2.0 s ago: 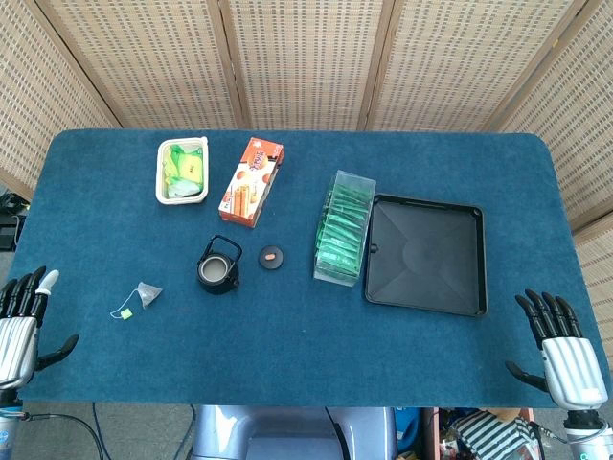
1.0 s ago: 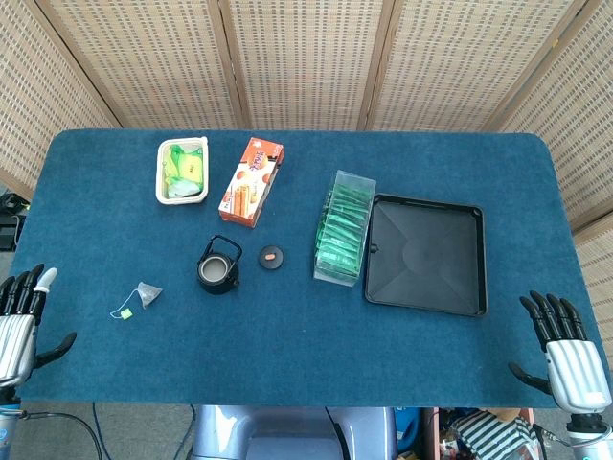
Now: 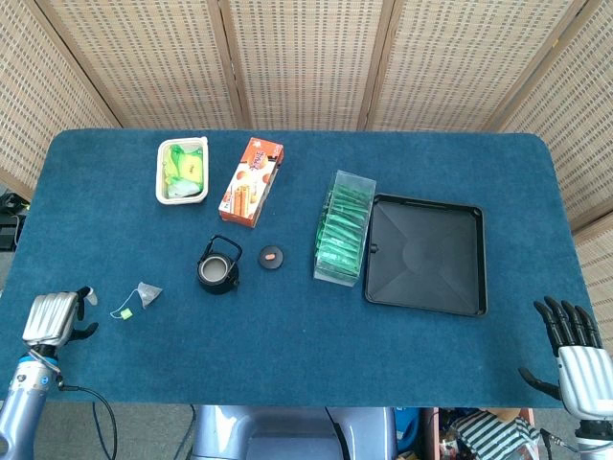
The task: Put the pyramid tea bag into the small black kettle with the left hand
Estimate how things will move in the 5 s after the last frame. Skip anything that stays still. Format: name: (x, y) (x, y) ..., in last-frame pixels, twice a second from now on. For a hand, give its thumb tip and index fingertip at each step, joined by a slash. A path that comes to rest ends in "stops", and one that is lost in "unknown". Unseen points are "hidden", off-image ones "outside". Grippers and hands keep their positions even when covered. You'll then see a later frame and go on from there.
pyramid tea bag: (147, 295) (147, 295) (147, 295) (147, 295) (147, 295) (147, 295) (147, 295) (147, 295) (147, 295) (151, 294) (164, 285)
left robot hand: (97, 324)/(95, 303) (114, 322)/(113, 302) (125, 322)/(125, 303) (128, 322)/(126, 306) (128, 321)/(125, 307) (126, 316)/(126, 308) (126, 311)/(128, 308) (127, 309)/(129, 306) (125, 301)/(127, 297) (127, 284)/(129, 280) (138, 260)/(140, 256)
right robot hand: (520, 369)/(535, 303) (524, 370)/(541, 304) (528, 372)/(547, 306) (532, 374)/(551, 307) stops

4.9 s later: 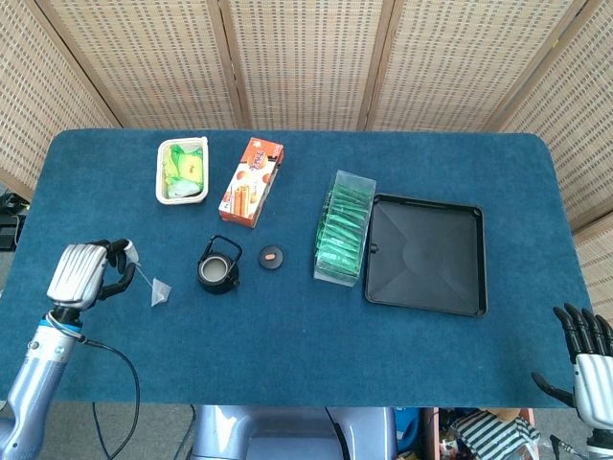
pyramid tea bag: (159, 290) (183, 263) (199, 273) (206, 271) (213, 267) stops
left robot hand: (132, 264)/(135, 261) (159, 243)/(162, 240) (183, 236)/(187, 232) (193, 235)/(196, 231) (188, 250)/(191, 246) (160, 287)/(163, 283) (158, 306)/(164, 289) (156, 310)/(165, 286) (170, 293)/(186, 273) (179, 292)/(201, 266) (188, 292)/(211, 264)
right robot hand: (533, 374)/(555, 309) (533, 375)/(556, 310) (537, 377)/(561, 311) (538, 377)/(562, 312) (539, 377)/(562, 313) (535, 375)/(558, 310) (537, 375)/(560, 310) (538, 375)/(561, 310) (539, 377)/(563, 312) (541, 378)/(565, 314) (543, 380)/(568, 316)

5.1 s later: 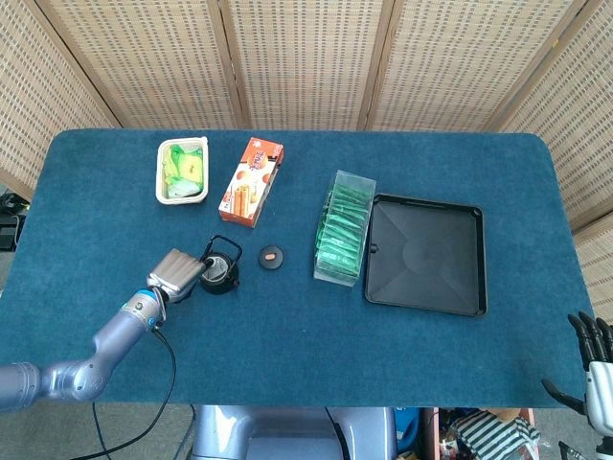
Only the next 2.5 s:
left robot hand: (190, 292)/(213, 264) (197, 297)/(219, 268) (198, 297)/(219, 268) (199, 301)/(219, 272) (194, 294)/(215, 266) (152, 295)/(176, 256)

